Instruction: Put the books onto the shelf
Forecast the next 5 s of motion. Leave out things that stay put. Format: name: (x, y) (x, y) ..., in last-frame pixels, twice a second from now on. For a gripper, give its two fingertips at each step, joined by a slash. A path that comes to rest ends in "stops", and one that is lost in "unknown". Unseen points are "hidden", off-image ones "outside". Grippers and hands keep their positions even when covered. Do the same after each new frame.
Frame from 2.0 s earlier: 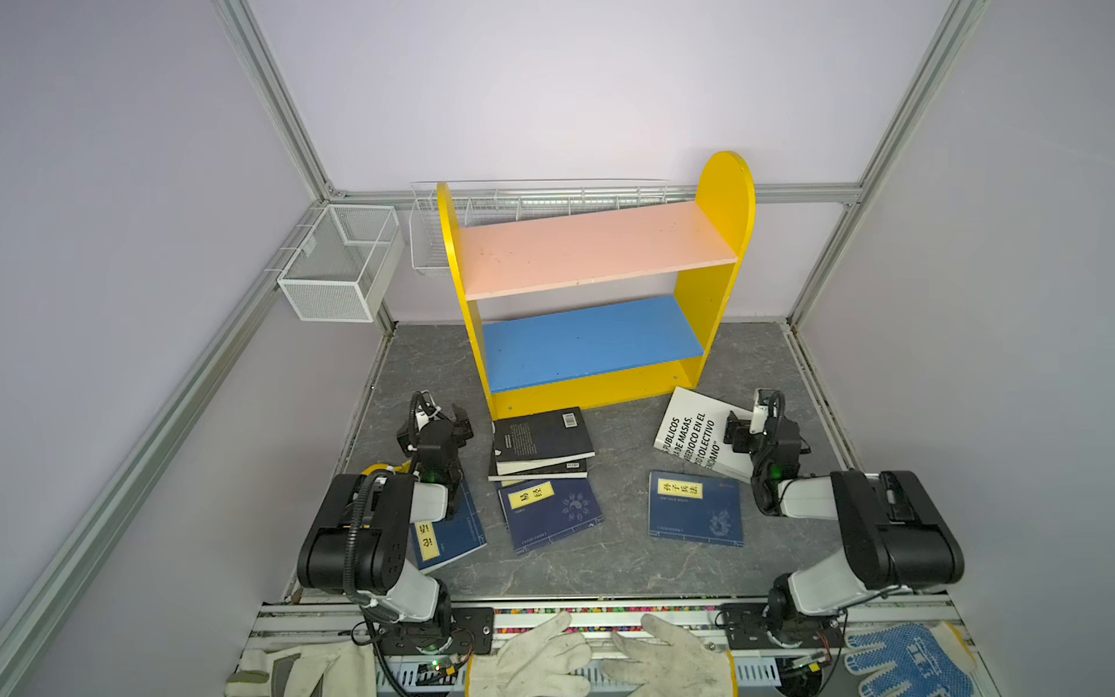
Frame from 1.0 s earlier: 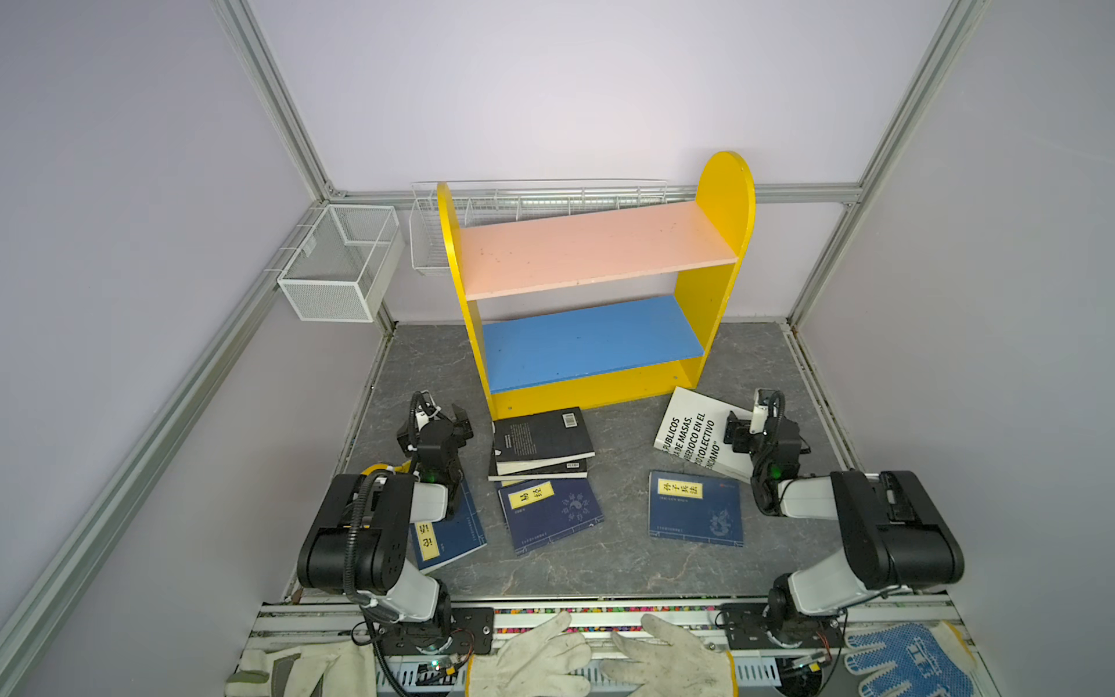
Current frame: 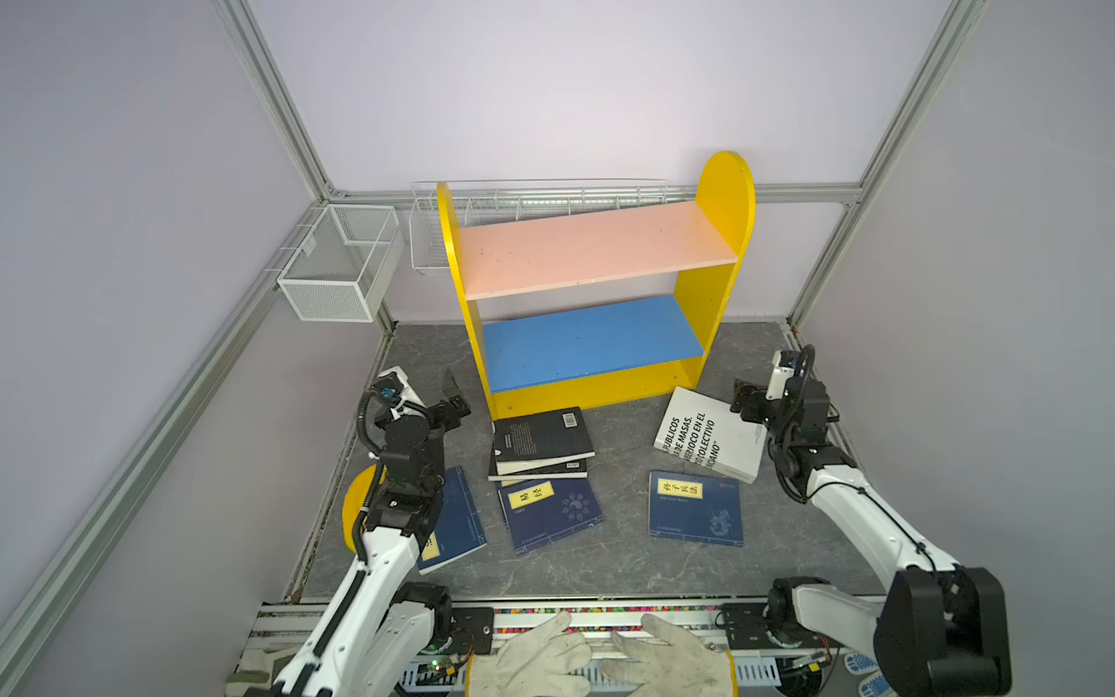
robot's left gripper: (401, 392)/(449, 374) (521, 444)/(554, 431) (579, 482)/(613, 470) (604, 450)/(636, 444) (641, 421)/(671, 424) (654, 435)/(682, 437) (663, 426)/(688, 427) (670, 426)/(692, 426) (655, 424)/(681, 424) (667, 425)/(682, 424) (668, 425)/(670, 424)
robot's right gripper: (736, 382)/(776, 389) (677, 450)/(707, 450) (648, 503)/(679, 508) (672, 464)/(709, 474) (727, 430)/(767, 451) (717, 434)/(746, 452) (736, 441)/(770, 460) (725, 451)/(752, 468) stops

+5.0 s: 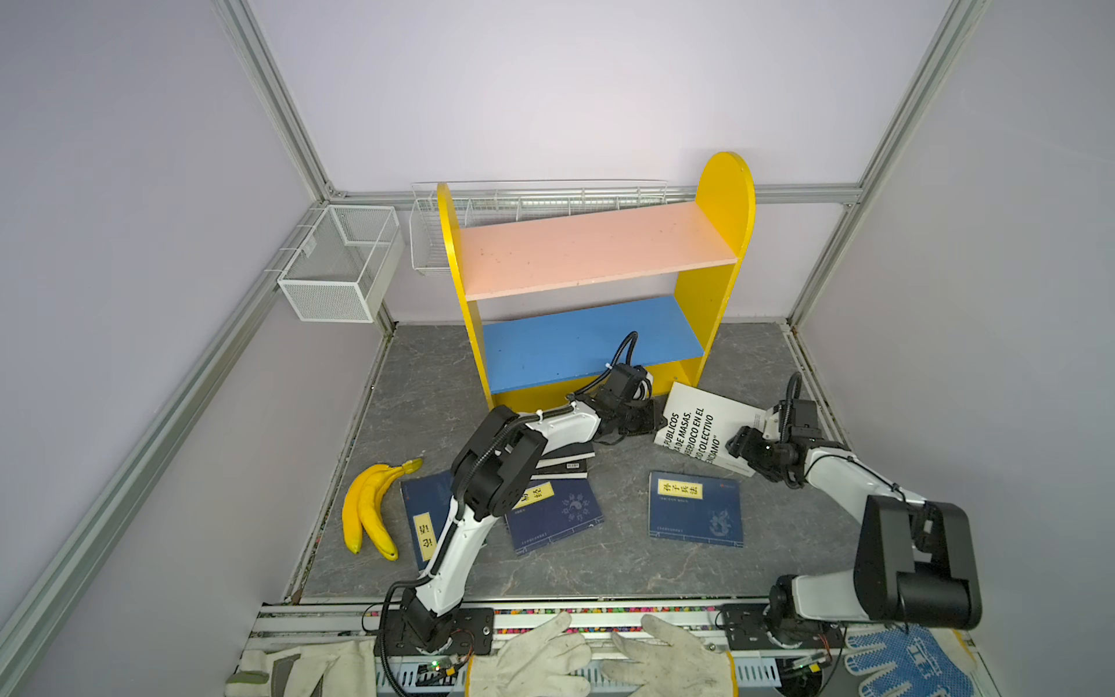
thick white book with black lettering: (711, 429) (709, 413) (676, 418) (664, 397) (659, 401) (664, 404) (667, 394) (652, 338) (565, 247) (519, 215) (498, 211)
robot's left gripper: (668, 425)/(670, 424) (674, 406)/(676, 405) (655, 400)/(657, 400) (646, 379)/(649, 379) (642, 389)/(645, 389) (645, 388)/(647, 388) (619, 373)/(651, 367) (533, 345)/(586, 343) (426, 305)/(492, 294) (403, 281)/(455, 258) (401, 271)/(446, 249)
robot's right gripper: (727, 445)/(751, 461) (724, 428)/(755, 448) (716, 410)/(756, 418) (666, 454)/(706, 436) (642, 448)/(683, 428) (656, 430)/(677, 423) (666, 425)/(687, 419) (659, 364)/(682, 353) (565, 280)/(589, 269) (499, 232)/(526, 226) (483, 241)/(509, 236)

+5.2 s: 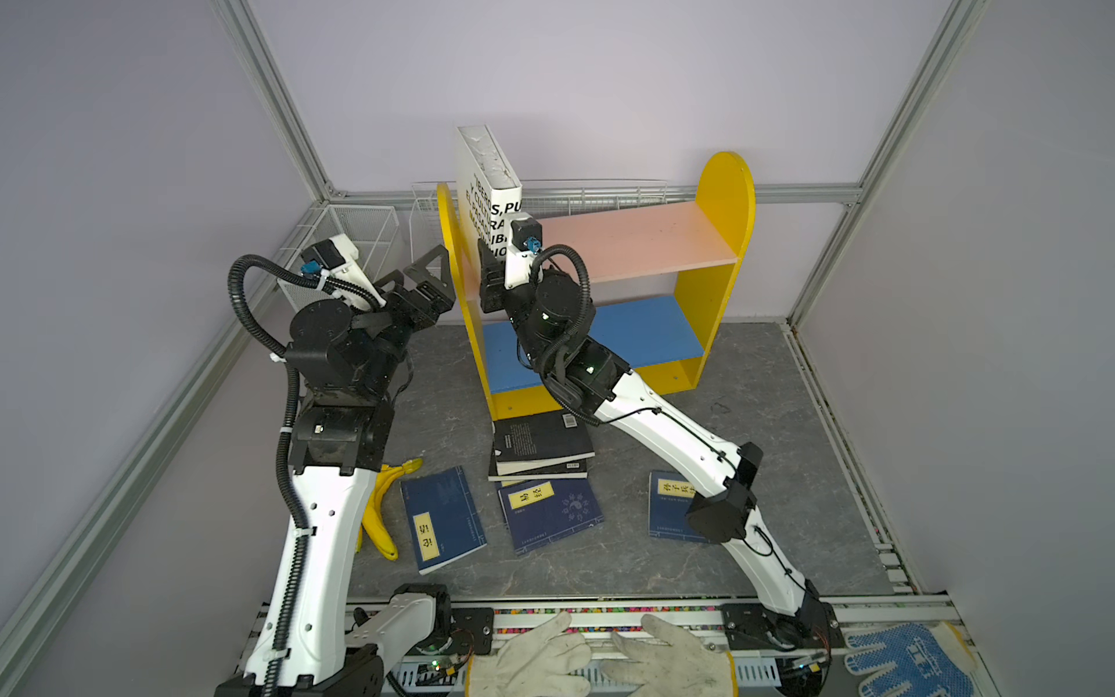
thick white book with black lettering: (490, 209) (468, 215) (468, 216) (468, 216) (467, 215) stops
robot's left gripper: (401, 272)/(443, 251) (409, 272)/(446, 251) (417, 273)/(453, 254) (433, 268)/(472, 259) (440, 269)/(477, 262) (445, 274)/(479, 268) (446, 277)/(477, 271) (443, 273)/(475, 268) (423, 268)/(462, 266) (415, 270)/(456, 268) (412, 277)/(455, 275)
robot's right gripper: (482, 240)/(509, 236) (457, 278)/(498, 266) (459, 293)/(512, 268) (522, 280)/(563, 256) (498, 280)/(528, 259) (486, 272)/(506, 258) (484, 268)/(498, 256) (477, 268)/(493, 253) (495, 246)/(518, 237) (502, 233)/(533, 229) (486, 249)/(517, 234)

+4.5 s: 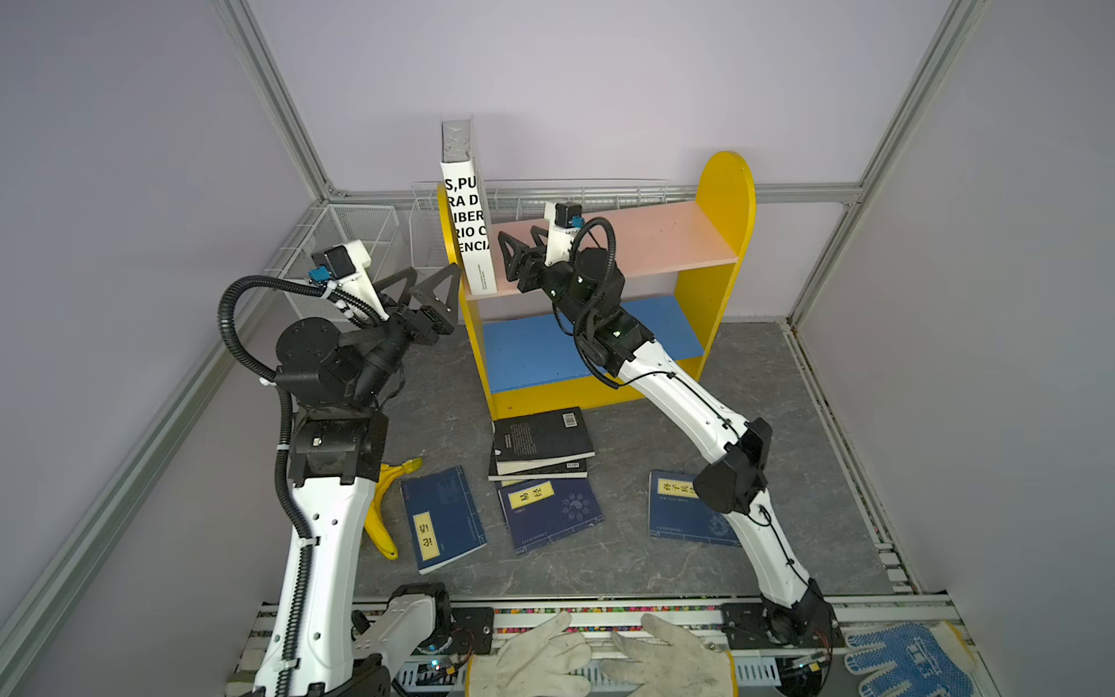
black book with wolf cover: (542, 439) (542, 439) (542, 439) (542, 439) (542, 439) (542, 439) (543, 439) (548, 436) (566, 426) (586, 429) (590, 443)
robot's left gripper: (415, 270)/(456, 268) (412, 277)/(455, 275) (417, 280)/(459, 276) (409, 299)/(454, 291) (467, 422)/(499, 399) (483, 454)/(514, 432) (496, 456)/(524, 435) (511, 450)/(540, 432) (515, 450)/(546, 431) (539, 439)/(562, 409) (560, 439)/(568, 401)
robot's right gripper: (502, 233)/(533, 229) (486, 249)/(517, 234) (487, 251)/(521, 232) (522, 260)/(563, 239) (607, 369)/(647, 348) (604, 442)/(637, 438) (585, 436)/(611, 439) (580, 441)/(593, 445) (595, 425)/(599, 426) (627, 433)/(632, 429) (631, 454)/(635, 448)

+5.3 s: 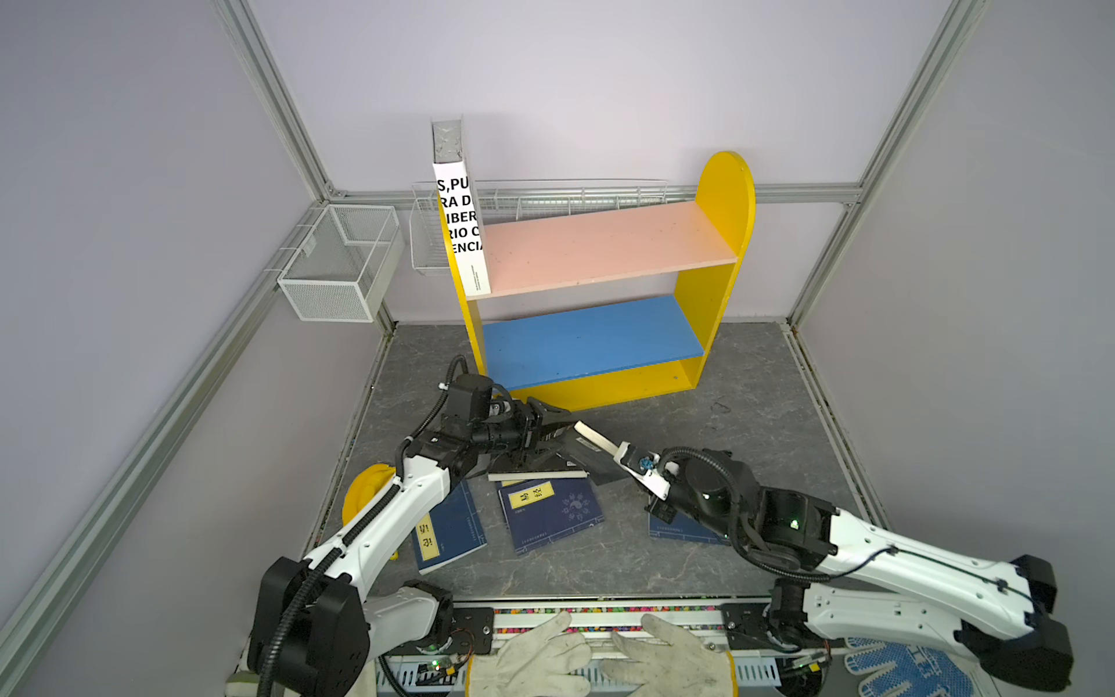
black book with wolf cover: (587, 450) (591, 441) (575, 404) (570, 377) (558, 361) (551, 365) (557, 357) (550, 358) stops
robot's left gripper: (561, 446)/(569, 414) (564, 439)/(566, 432) (545, 403)/(546, 398) (539, 381)/(541, 378) (541, 366)/(543, 364) (525, 387)/(527, 384) (519, 398)/(522, 393) (474, 411)/(495, 385) (457, 424)/(480, 396) stops
robot's right gripper: (625, 464)/(629, 457) (616, 468)/(628, 445) (642, 457)/(685, 433) (618, 451)/(634, 449) (577, 416)/(584, 420) (559, 397)/(559, 403) (559, 397)/(559, 399) (558, 362)/(560, 364) (563, 359)/(566, 360) (563, 355)/(566, 357) (568, 346)/(582, 351)

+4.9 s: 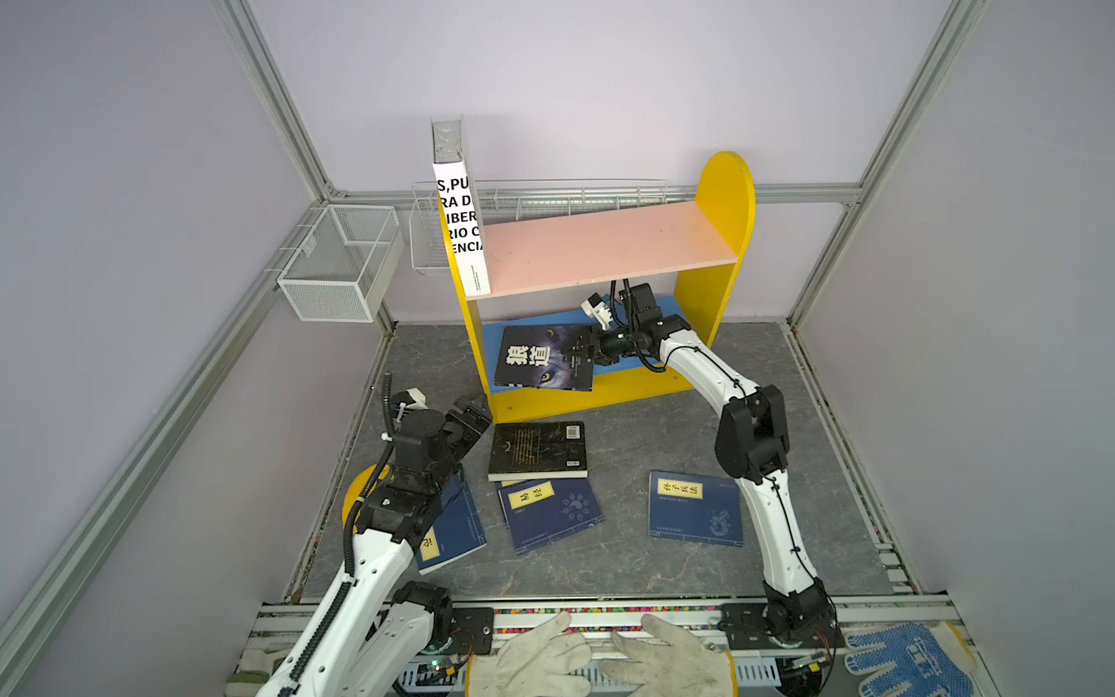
black book with gold text: (538, 451) (538, 451) (538, 451) (538, 451) (538, 451) (538, 451) (538, 451) (538, 451) (540, 449) (540, 441) (575, 428)
robot's left gripper: (459, 424)/(482, 395) (462, 424)/(485, 395) (464, 409)/(491, 383) (468, 395)/(499, 376) (462, 393)/(494, 374) (455, 405)/(488, 386) (464, 453)/(496, 432) (486, 475)/(514, 456) (496, 471)/(521, 453) (495, 468)/(520, 450) (486, 449)/(516, 429)
robot's right gripper: (562, 351)/(574, 356) (593, 348)/(609, 352) (581, 349)/(592, 351) (568, 339)/(578, 340) (561, 329)/(570, 331) (580, 332)/(594, 336) (590, 381)/(609, 387) (581, 437)/(602, 449) (565, 435)/(580, 447) (574, 435)/(577, 438) (597, 425)/(601, 426)

